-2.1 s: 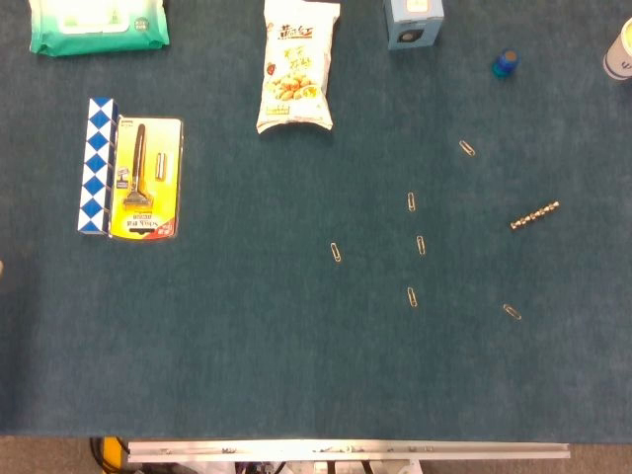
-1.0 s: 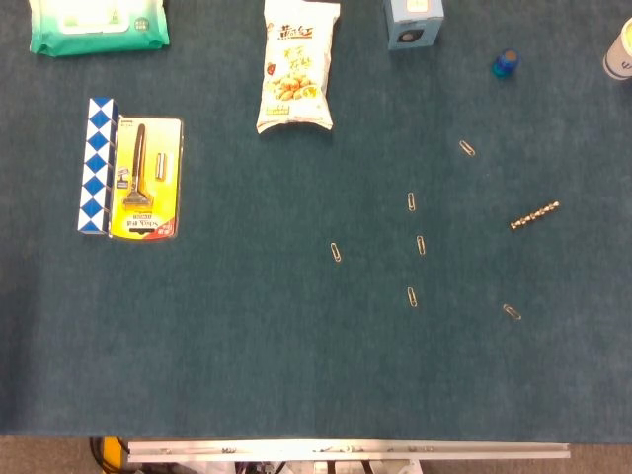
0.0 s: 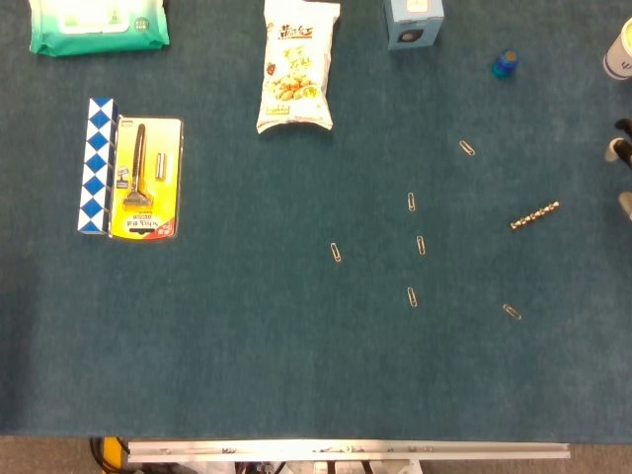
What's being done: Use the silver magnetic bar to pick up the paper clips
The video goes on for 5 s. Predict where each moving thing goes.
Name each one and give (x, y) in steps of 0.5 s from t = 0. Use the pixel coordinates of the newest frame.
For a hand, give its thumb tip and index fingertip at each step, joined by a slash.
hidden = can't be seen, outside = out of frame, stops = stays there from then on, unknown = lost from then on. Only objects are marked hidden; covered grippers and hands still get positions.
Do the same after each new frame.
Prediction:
white five-fingered robot hand: (623, 197)/(610, 158) (592, 206)/(576, 171) (577, 216)/(560, 186) (566, 216)/(553, 193) (562, 216)/(552, 199) (559, 215)/(550, 199) (557, 217)/(546, 195) (553, 218)/(542, 196) (550, 215)/(542, 198) (549, 212)/(543, 199) (547, 209)/(542, 199)

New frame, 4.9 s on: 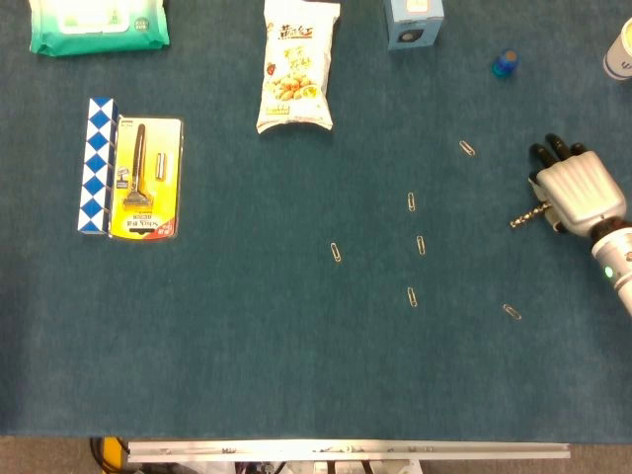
silver beaded magnetic bar: (534, 212) (532, 214) (526, 215) (523, 220) (515, 235) (516, 275) (527, 297) (530, 305) (519, 297) (502, 278) (476, 248)
metal paper clip: (512, 312) (512, 312) (512, 312) (512, 312) (512, 312) (512, 312) (512, 312) (510, 312) (502, 306) (485, 287) (459, 258)
white five-fingered robot hand: (547, 209)/(542, 199) (547, 209)/(542, 199) (544, 211)/(539, 200) (534, 219)/(528, 208) (526, 235)/(519, 224) (527, 276)/(520, 265) (536, 298)/(527, 287) (538, 305)/(529, 294) (527, 298)/(518, 287) (510, 279)/(501, 269) (482, 250)/(474, 239)

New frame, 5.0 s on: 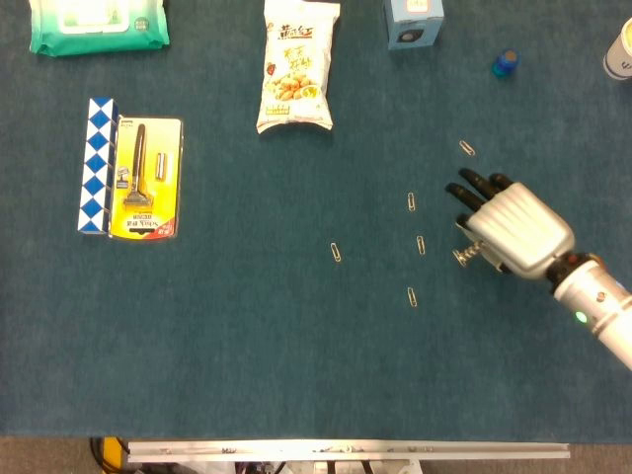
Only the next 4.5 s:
silver beaded magnetic bar: (476, 248) (445, 232) (435, 224) (433, 208) (429, 194) (438, 199) (481, 218) (517, 220) (525, 219) (525, 219)
metal paper clip: (459, 258) (430, 242) (419, 233) (417, 217) (414, 205) (422, 210) (462, 227) (492, 229) (499, 228) (499, 228)
metal paper clip: (421, 245) (421, 245) (419, 239) (420, 226) (416, 212) (423, 216) (463, 233) (494, 235) (501, 235) (501, 235)
metal paper clip: (411, 201) (411, 201) (411, 201) (411, 201) (416, 201) (426, 208) (466, 226) (494, 227) (500, 225) (500, 225)
white five-fingered robot hand: (482, 250)/(474, 239) (450, 233)/(442, 222) (440, 225)/(431, 214) (438, 210)/(430, 199) (435, 195)/(427, 184) (443, 201)/(436, 190) (489, 224)/(477, 205) (536, 244)/(506, 191) (572, 245)/(546, 178) outside

